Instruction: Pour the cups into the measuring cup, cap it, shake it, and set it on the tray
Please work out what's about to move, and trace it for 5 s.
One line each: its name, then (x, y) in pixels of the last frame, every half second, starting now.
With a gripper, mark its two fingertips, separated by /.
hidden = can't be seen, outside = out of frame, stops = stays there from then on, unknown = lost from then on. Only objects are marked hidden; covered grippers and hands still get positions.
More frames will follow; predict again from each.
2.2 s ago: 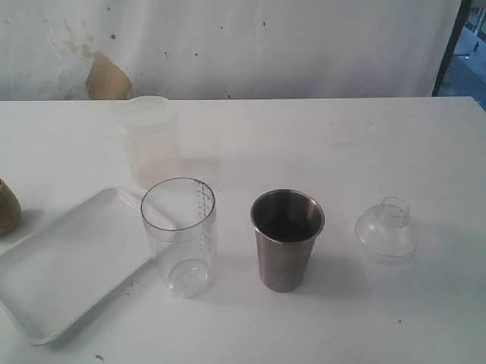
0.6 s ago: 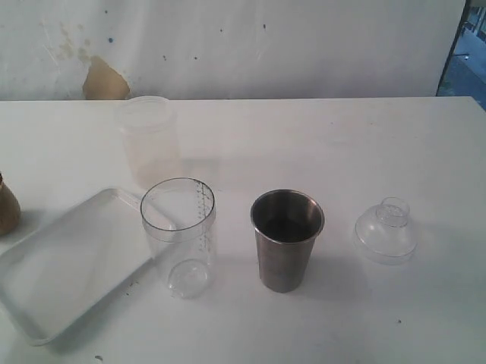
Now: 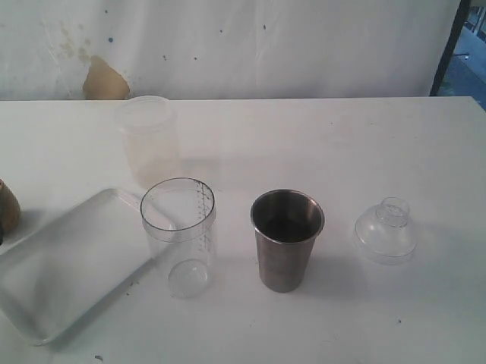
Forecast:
brown wooden cup: (0, 207) (0, 207) (0, 208) (0, 209) (15, 191) (61, 158) (117, 136) (150, 125) (150, 132) (153, 137) (156, 133)
brown blocks and gold coins: hidden hidden hidden hidden hidden (49, 143) (110, 119) (147, 108) (151, 121) (155, 133) (158, 132)
left gripper: (2, 231)/(0, 193) (13, 218)/(0, 191) (20, 207)/(0, 190) (16, 205)/(0, 189) (35, 192)/(8, 175) (86, 169)/(41, 143) (139, 157)/(96, 112) (170, 152)/(131, 96) (167, 162)/(136, 101) (166, 172)/(144, 102) (166, 169)/(153, 96)

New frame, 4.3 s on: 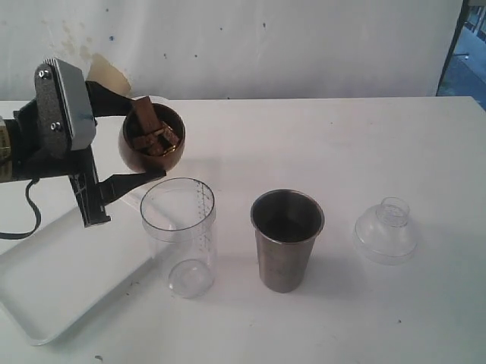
brown wooden cup: (152, 139) (155, 135) (157, 131) (158, 132) (161, 142) (167, 147) (170, 143) (170, 140) (168, 133) (166, 124) (161, 108)
brown blocks and gold coins: (154, 133) (157, 132) (159, 132) (160, 136) (163, 150) (169, 158) (172, 157) (175, 175) (181, 221) (186, 259) (188, 265)
left gripper: (166, 173)/(141, 105) (166, 170)/(150, 99) (166, 167)/(159, 93) (165, 168)/(163, 95) (163, 177)/(169, 105) (159, 179)/(178, 115) (160, 172)/(184, 113) (158, 167)/(184, 113) (156, 156)/(182, 111) (153, 145)/(179, 106) (151, 133)/(170, 88)

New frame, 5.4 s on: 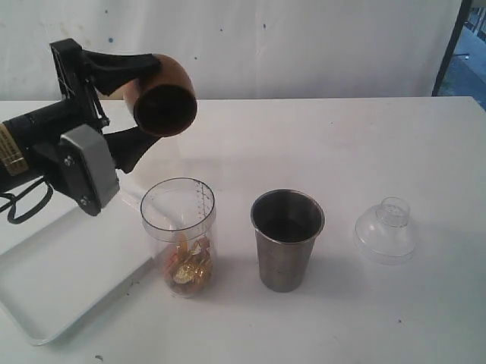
brown wooden cup: (160, 96) (132, 64) (40, 34) (29, 115) (59, 145) (86, 145) (90, 150) (91, 155) stops
left gripper: (161, 134)/(161, 64) (157, 94)/(119, 27) (71, 44)/(18, 21) (54, 122)/(13, 107) (81, 150)/(45, 137) (106, 152)/(70, 136) (111, 152)/(73, 132) (111, 141)/(71, 118) (70, 91)/(58, 96) outside outside

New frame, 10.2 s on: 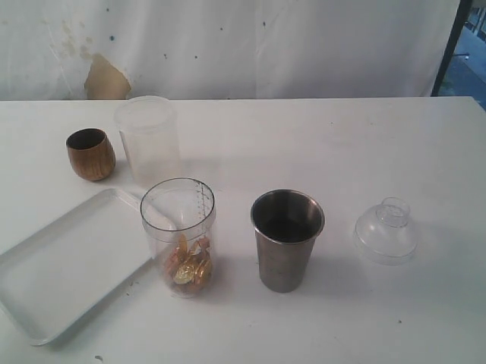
steel cup: (287, 240) (287, 240) (287, 240) (287, 240) (287, 240) (284, 240) (280, 239) (276, 236) (279, 205) (286, 155) (238, 111)
right gripper: outside outside (394, 190)/(439, 154) (313, 259)/(357, 203) (294, 269)/(334, 216) (276, 272)/(316, 223) (253, 263)/(293, 215) (244, 253)/(284, 206) (246, 223)/(286, 180) (252, 175)/(292, 138) (210, 136)/(251, 95)

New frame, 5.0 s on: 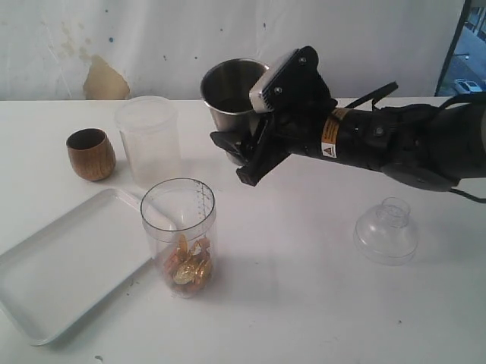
steel cup: (238, 111) (229, 121) (222, 126) (221, 119) (218, 119) (210, 123) (203, 129) (202, 136) (203, 137) (202, 132) (203, 133)
right gripper: (210, 136)/(251, 95) (210, 157)/(241, 99) (207, 164)/(237, 97) (208, 156)/(234, 89) (204, 156)/(231, 91) (201, 160)/(223, 92) (200, 163)/(215, 94) (204, 165)/(205, 98) (207, 164)/(196, 98) (208, 159)/(191, 91) (209, 159)/(190, 92)

